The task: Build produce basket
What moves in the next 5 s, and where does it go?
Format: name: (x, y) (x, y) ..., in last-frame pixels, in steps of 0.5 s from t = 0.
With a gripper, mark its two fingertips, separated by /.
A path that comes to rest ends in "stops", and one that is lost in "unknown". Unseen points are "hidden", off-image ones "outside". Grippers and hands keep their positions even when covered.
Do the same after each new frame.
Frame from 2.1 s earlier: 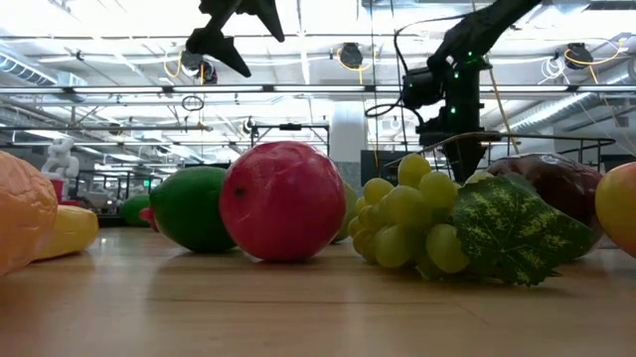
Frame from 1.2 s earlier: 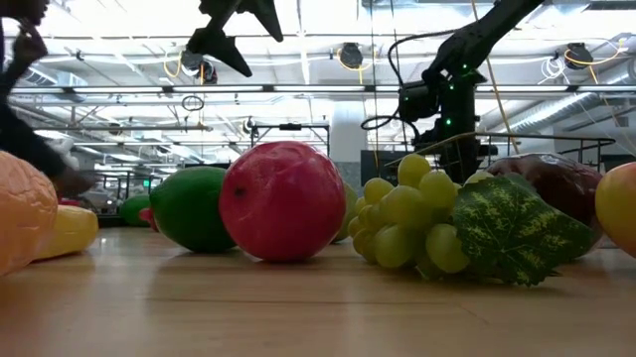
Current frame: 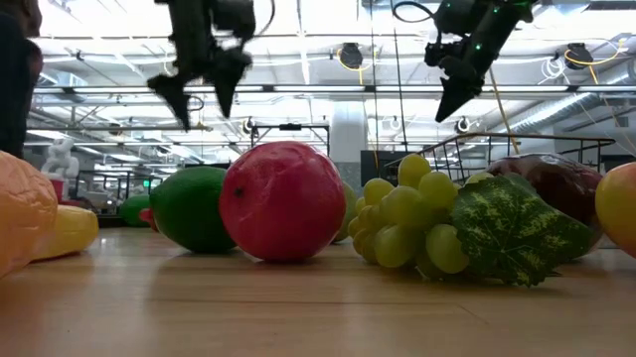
robot's left gripper: (186, 131)/(225, 120) (169, 158)/(220, 151) (192, 146)/(248, 125) (185, 123)/(211, 70) (256, 51)/outside (348, 39)/outside (282, 83)/(360, 19) (231, 85)/outside (228, 121)/(335, 71) (299, 134)/(374, 96) (301, 152)/(369, 115)
robot's right gripper: (437, 120)/(437, 120) (436, 119)/(436, 119) (433, 118)/(433, 118) (427, 103)/(427, 103) (427, 92)/(427, 92) (467, 90)/(467, 90) (476, 77)/(476, 77) stops

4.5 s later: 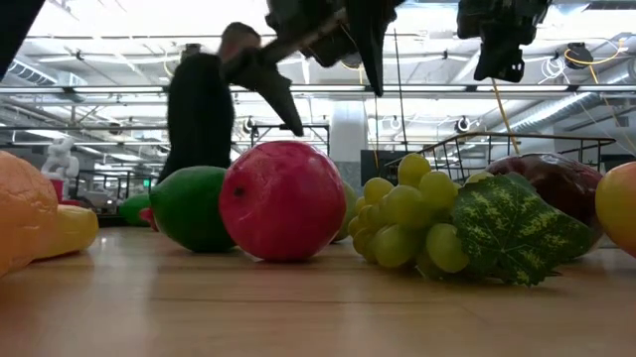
red apple: (282, 201) (282, 201) (282, 201) (281, 201) (278, 200) (277, 200) (277, 200) (269, 200) stops
robot's left gripper: (299, 134)/(374, 96) (301, 152)/(369, 115) (308, 171)/(353, 148) (308, 188)/(346, 170) (306, 200)/(342, 185) (305, 197)/(338, 184) (299, 197)/(338, 181) (292, 193)/(335, 176) (288, 195)/(338, 175) (286, 199)/(344, 179) (286, 199)/(343, 179)

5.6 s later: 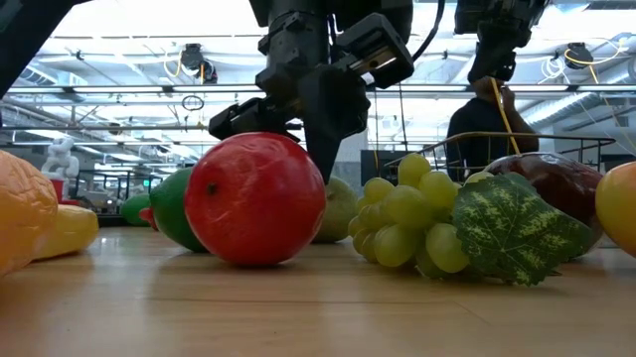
red apple: (255, 199) (247, 197) (246, 197) (246, 196) (244, 196) (244, 196) (254, 195) (287, 194) (296, 197) stops
robot's left gripper: (279, 193)/(316, 179) (280, 188)/(323, 166) (289, 184)/(321, 167) (290, 184)/(318, 168) (293, 181)/(310, 171) (300, 181)/(305, 178) (306, 174)/(307, 174) (325, 108)/(325, 108) (331, 123)/(343, 112) (352, 163)/(376, 144) (349, 191)/(371, 175)

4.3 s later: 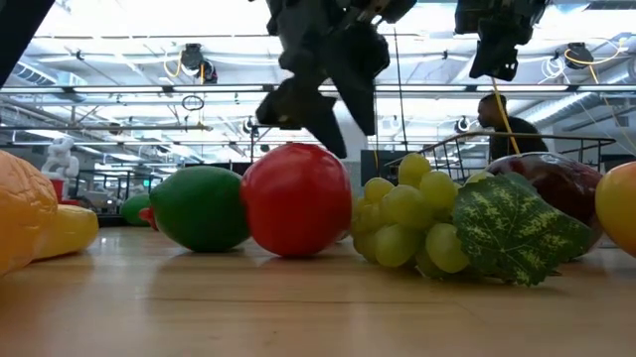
pale green pear: (324, 208) (326, 208) (328, 208) (334, 208) (335, 208) (335, 208) (336, 208) (339, 208) (343, 208) stops
robot's left gripper: (341, 155)/(367, 134) (363, 179)/(385, 160) (339, 203)/(363, 185) (345, 183)/(365, 154) (331, 193)/(370, 144) (336, 200)/(373, 160) (343, 196)/(367, 163) (346, 205)/(366, 172) (355, 194)/(369, 153) (362, 187)/(368, 144) (358, 184)/(356, 139)
robot's right gripper: (471, 75)/(471, 75) (476, 76)/(476, 76) (478, 74)/(478, 74) (478, 74)/(478, 74) (480, 70)/(480, 70) (476, 69)/(476, 69) (475, 69)/(475, 69) (490, 66)/(490, 66) (494, 60)/(494, 60) stops

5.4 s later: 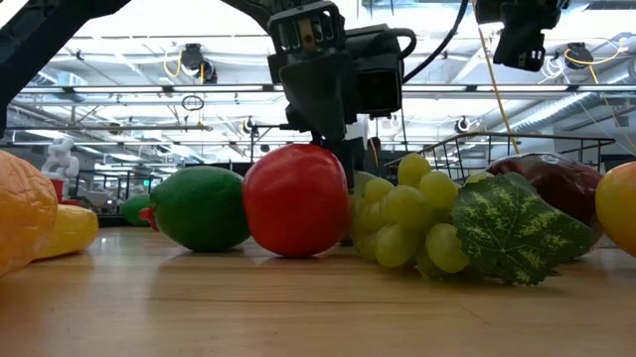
red apple: (296, 200) (277, 199) (275, 199) (272, 199) (256, 197) (284, 200) (293, 200) (293, 200) (292, 200) (294, 201) (302, 205)
robot's left gripper: (344, 180)/(335, 133) (335, 179)/(333, 128) (306, 134)/(308, 96) (330, 142)/(331, 136) (301, 153)/(302, 152) (264, 79)/(264, 78) (279, 9)/(279, 7) (314, 85)/(320, 72) (314, 123)/(315, 122) (285, 138)/(285, 137) (229, 187)/(231, 184)

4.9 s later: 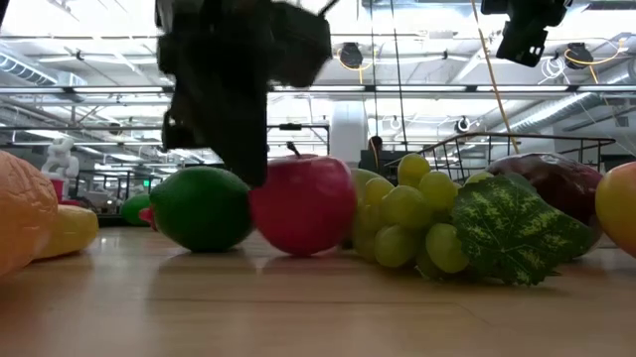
red apple: (302, 205) (299, 203) (299, 203) (299, 203) (299, 203) (299, 203) (305, 203) (307, 203) (306, 203) (329, 149) (378, 54)
robot's left gripper: (254, 178)/(255, 177) (281, 52)/(282, 48) (281, 119)/(285, 101) (289, 143)/(289, 131) (287, 154)/(284, 145) (285, 161)/(282, 154) (293, 164)/(291, 157) (298, 162)/(296, 154) (298, 164)/(296, 159) (315, 122)/(315, 121) (359, 27)/(360, 27)
robot's right gripper: (498, 55)/(498, 55) (498, 54)/(498, 54) (498, 54)/(498, 54) (500, 54)/(500, 54) (497, 54)/(497, 54) (496, 54)/(496, 54) (494, 53)/(494, 53) (492, 53)/(492, 53) (492, 53)/(492, 53) (491, 55)/(491, 55) (470, 48)/(470, 48)

